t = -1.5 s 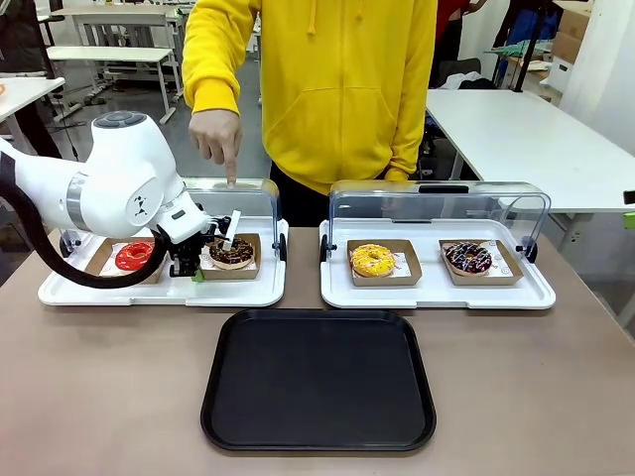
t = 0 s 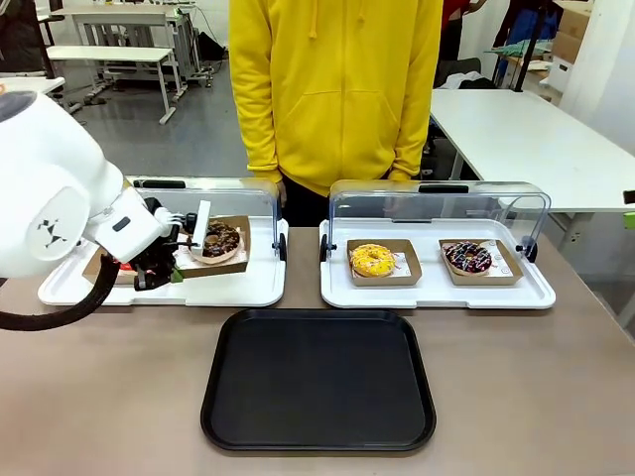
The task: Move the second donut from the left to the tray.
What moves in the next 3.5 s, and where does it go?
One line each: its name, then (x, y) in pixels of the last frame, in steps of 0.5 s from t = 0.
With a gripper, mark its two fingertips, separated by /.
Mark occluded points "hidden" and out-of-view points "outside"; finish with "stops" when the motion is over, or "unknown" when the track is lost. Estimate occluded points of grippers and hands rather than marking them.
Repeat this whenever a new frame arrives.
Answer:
chocolate sprinkle donut in cardboard box: (214, 246) (268, 276) (310, 315) (322, 356) (322, 369) stops
robot gripper: (182, 277)/(185, 228) (231, 310)/(235, 255) (271, 351)/(277, 292) (286, 389)/(292, 329) (289, 402)/(295, 341) (286, 404)/(293, 337) (273, 400)/(283, 331) (267, 400)/(278, 330)

